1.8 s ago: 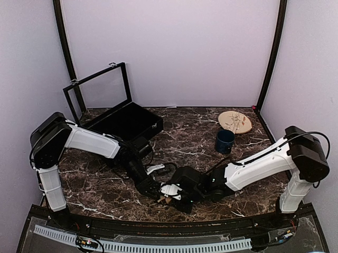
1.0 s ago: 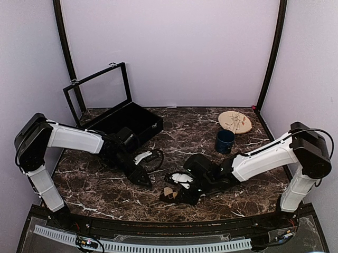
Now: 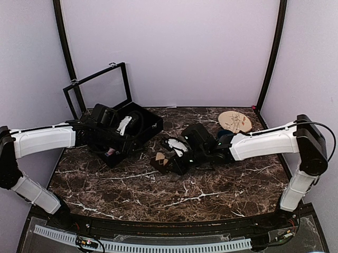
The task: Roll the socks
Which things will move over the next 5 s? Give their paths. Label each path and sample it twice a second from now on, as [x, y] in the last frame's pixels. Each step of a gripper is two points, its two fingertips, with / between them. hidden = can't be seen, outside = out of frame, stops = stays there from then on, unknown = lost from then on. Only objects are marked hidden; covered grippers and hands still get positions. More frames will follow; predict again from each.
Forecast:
brown argyle sock roll: [161, 163] [155, 145] [151, 138] [148, 138] [144, 138] [142, 137] [139, 134] [135, 128] [132, 124] [135, 126] [137, 125]
robot's left gripper: [136, 146]/[145, 149] [137, 140]/[145, 137] [139, 138]/[146, 130] [140, 139]/[147, 130] [143, 139]/[149, 129] [145, 138]/[148, 134] [145, 133]/[146, 132] [139, 121]/[141, 121] [132, 116]/[135, 116] [135, 119]/[138, 120] [139, 120]/[141, 120]
robot's right gripper: [165, 168]/[167, 167] [157, 149]/[159, 148] [154, 146]/[156, 144] [150, 144]/[153, 142] [146, 144]/[148, 142] [143, 145]/[146, 143] [141, 145]/[146, 141] [145, 150]/[155, 144] [150, 150]/[160, 144] [153, 149]/[163, 143] [156, 147]/[166, 141]

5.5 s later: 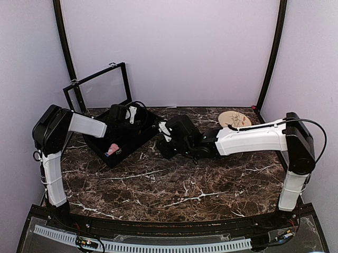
robot's left gripper: [139, 126]/[141, 126] [139, 127]/[142, 128] [139, 128]/[141, 128] [140, 129]/[142, 129] [140, 132]/[142, 132] [140, 136]/[142, 136] [140, 136]/[144, 136] [137, 135]/[145, 135] [136, 134]/[145, 134] [133, 133]/[144, 133] [131, 127]/[140, 126]

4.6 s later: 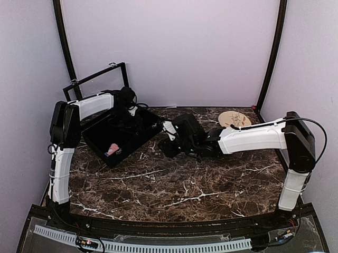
robot's left gripper: [132, 133]/[143, 132] [131, 125]/[140, 125] [132, 128]/[140, 127] [134, 128]/[142, 128] [135, 129]/[142, 129] [137, 130]/[139, 130] [136, 132]/[139, 132] [137, 133]/[143, 133] [135, 130]/[145, 130] [123, 107]/[135, 108] [99, 106]/[112, 107]
robot's right gripper: [159, 146]/[169, 140] [159, 145]/[169, 140] [159, 144]/[169, 139] [160, 145]/[170, 139] [160, 145]/[170, 139] [160, 144]/[170, 139] [161, 146]/[171, 140] [161, 146]/[172, 140] [162, 146]/[172, 140] [166, 135]/[178, 130] [214, 99]/[230, 101]

